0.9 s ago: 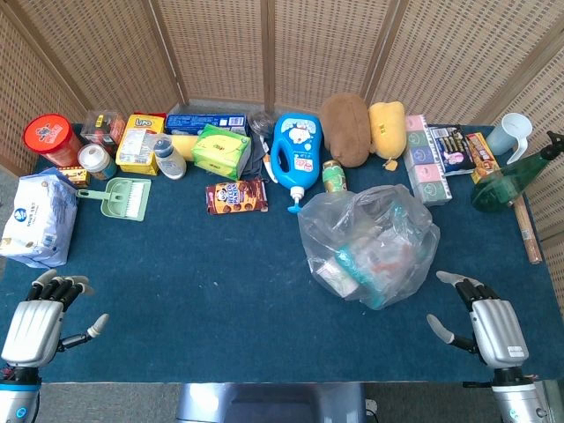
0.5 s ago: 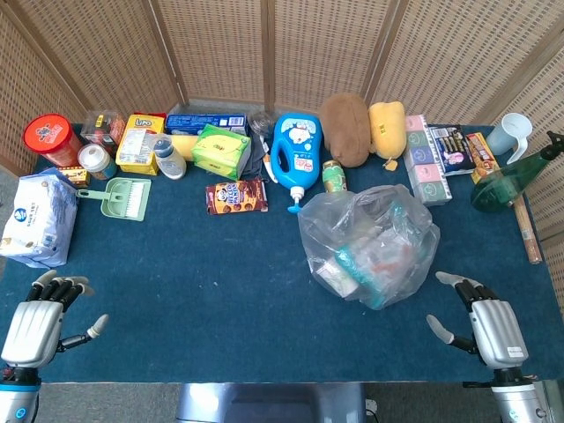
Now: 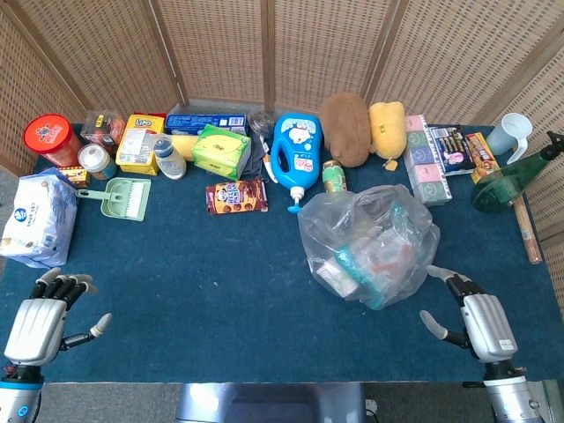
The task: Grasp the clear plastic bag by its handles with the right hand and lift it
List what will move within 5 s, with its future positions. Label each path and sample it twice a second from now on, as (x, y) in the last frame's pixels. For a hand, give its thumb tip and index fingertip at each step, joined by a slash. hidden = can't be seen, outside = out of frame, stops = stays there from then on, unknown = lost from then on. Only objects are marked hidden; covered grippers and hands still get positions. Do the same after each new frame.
clear plastic bag with items: (369, 244) (369, 244) (369, 244) (369, 244) (369, 244) (368, 242) (367, 239) (367, 237) (363, 233) (358, 227) (360, 227)
left hand: (110, 315)/(96, 290) (117, 309)/(102, 286) (118, 307)/(103, 284) (119, 305)/(105, 283) (118, 306)/(103, 284) (114, 306)/(100, 285) (109, 307)/(95, 286) stops
right hand: (421, 312)/(427, 268) (384, 294)/(379, 254) (372, 262)/(366, 228) (367, 238)/(362, 209) (366, 232)/(363, 207) (352, 215)/(350, 194) (346, 204)/(350, 183) (341, 197)/(349, 176) (344, 172)/(336, 165) (364, 154)/(330, 143) (371, 155)/(337, 139)

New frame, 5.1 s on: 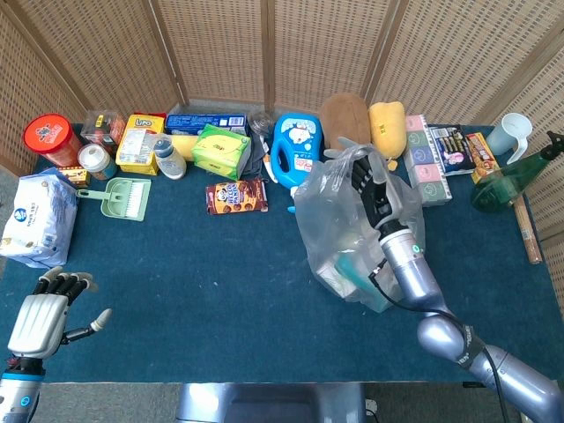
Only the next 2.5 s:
clear plastic bag with items: (360, 227) (365, 226) (373, 219) (372, 223) (370, 240) (373, 220)
right hand: (372, 156)/(339, 139) (366, 168)/(352, 139) (393, 141)/(372, 115) (406, 135)/(373, 117) (402, 151)/(385, 135) (429, 132)/(418, 115)

